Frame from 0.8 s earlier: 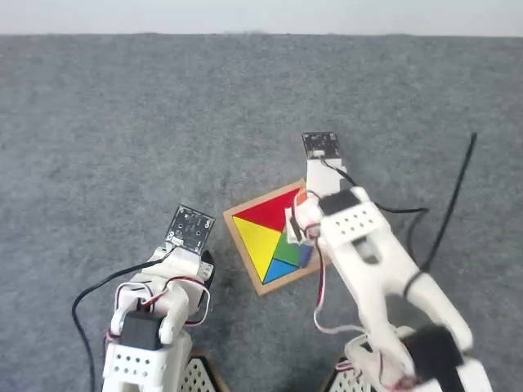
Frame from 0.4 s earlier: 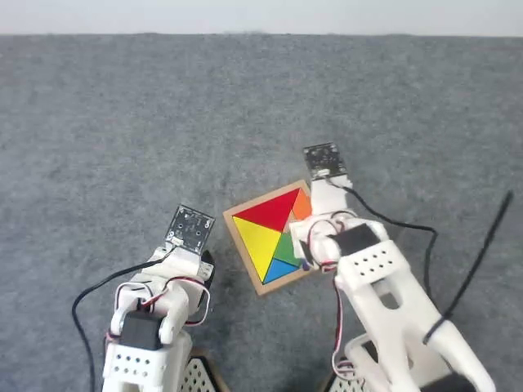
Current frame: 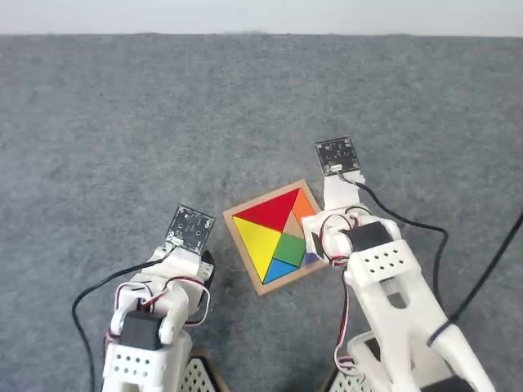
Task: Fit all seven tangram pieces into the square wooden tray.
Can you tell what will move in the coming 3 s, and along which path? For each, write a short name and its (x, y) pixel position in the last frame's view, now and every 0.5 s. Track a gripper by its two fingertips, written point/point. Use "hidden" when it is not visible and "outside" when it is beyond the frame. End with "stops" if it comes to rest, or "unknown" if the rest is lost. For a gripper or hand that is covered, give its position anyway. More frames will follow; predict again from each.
right gripper: (321, 244)/(328, 243) (319, 244)/(326, 242) (347, 254)/(355, 252) (372, 263)/(380, 261) (383, 271)/(391, 270) stops

